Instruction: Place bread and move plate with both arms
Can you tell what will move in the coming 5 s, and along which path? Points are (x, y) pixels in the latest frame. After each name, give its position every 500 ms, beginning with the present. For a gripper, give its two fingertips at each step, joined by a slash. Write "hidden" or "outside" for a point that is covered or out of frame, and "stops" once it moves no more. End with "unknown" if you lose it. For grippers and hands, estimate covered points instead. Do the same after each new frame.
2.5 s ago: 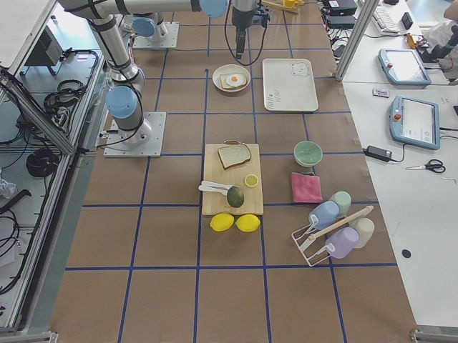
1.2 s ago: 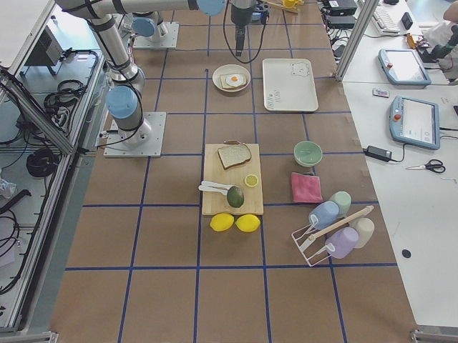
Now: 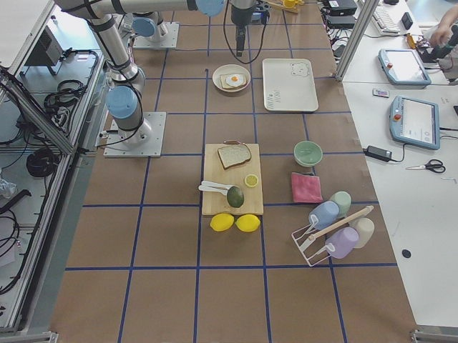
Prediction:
robot's right gripper: (239, 42)/(239, 56) (239, 42)/(239, 57) (242, 47)/(241, 62) (239, 62)/(239, 75) (241, 79)/(240, 92) (246, 108)/(245, 121) (240, 132)/(240, 141) (238, 138)/(238, 146) (239, 144)/(239, 152) (239, 145)/(239, 152) (238, 149)/(238, 150)

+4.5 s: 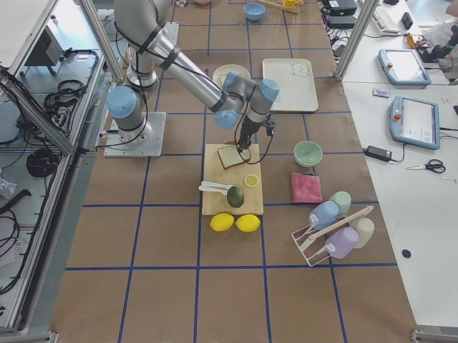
slice of bread: (234, 156) (233, 156) (234, 150) (235, 143) (236, 132) (233, 107) (230, 82) (226, 74) stops
robot's right gripper: (239, 145)/(239, 152) (238, 149)/(238, 150) (237, 145)/(237, 147) (239, 136)/(239, 137) (241, 113)/(241, 114) (241, 86)/(241, 87) (235, 66)/(234, 67) (229, 60)/(229, 60) (229, 61)/(229, 61) (229, 62)/(229, 63) (232, 63)/(231, 64)

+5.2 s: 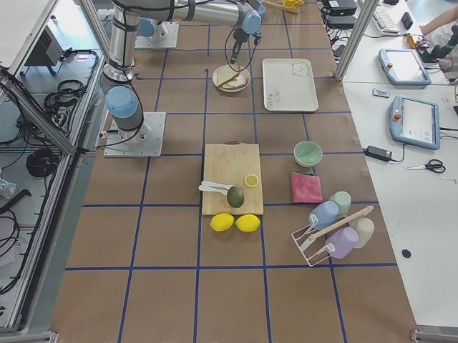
robot's left gripper: outside outside outside outside outside outside outside outside (248, 4)/(249, 13) (241, 30)/(243, 39) (235, 46)/(239, 56)
robot's right gripper: (233, 64)/(233, 65) (234, 64)/(233, 64) (238, 58)/(236, 63) (253, 55)/(253, 68) (250, 55)/(252, 69) (247, 51)/(248, 66) (246, 48)/(248, 62) (244, 46)/(247, 60) (243, 46)/(245, 60) (243, 46)/(245, 60) (243, 49)/(245, 63)

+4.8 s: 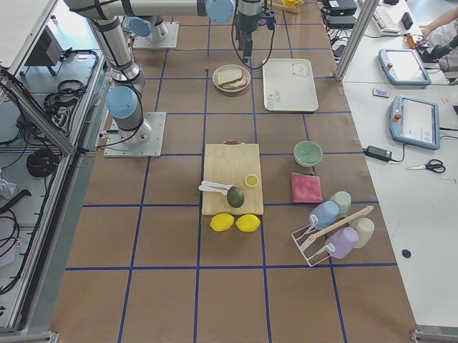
slice of bread: (230, 76) (230, 76) (230, 74) (230, 71) (235, 71) (241, 70) (250, 65) (262, 58) (276, 63) (286, 68) (286, 74)
round cream plate with egg toast: (231, 79) (231, 79) (231, 77) (232, 74) (237, 73) (243, 71) (252, 67) (264, 61) (278, 65) (289, 70) (288, 77)
robot's left gripper: (237, 40)/(240, 50) (232, 54)/(235, 63) (228, 60)/(230, 69) (229, 65)/(229, 67) (232, 62)/(233, 64) (240, 57)/(241, 58) (248, 52)/(249, 53) (258, 47)/(258, 47) (274, 48)/(275, 48) (284, 60)/(285, 60) (283, 67)/(283, 67)

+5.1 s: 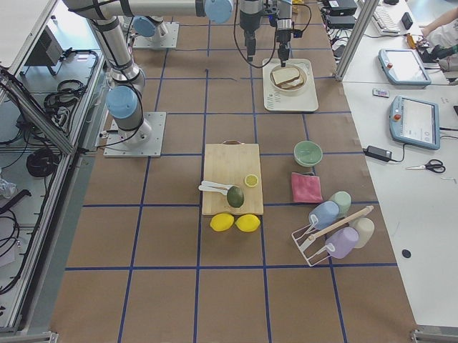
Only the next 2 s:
robot's left gripper: (283, 67)/(283, 67) (284, 62)/(287, 62) (279, 40)/(284, 41) (259, 10)/(263, 15) outside/(248, 1)

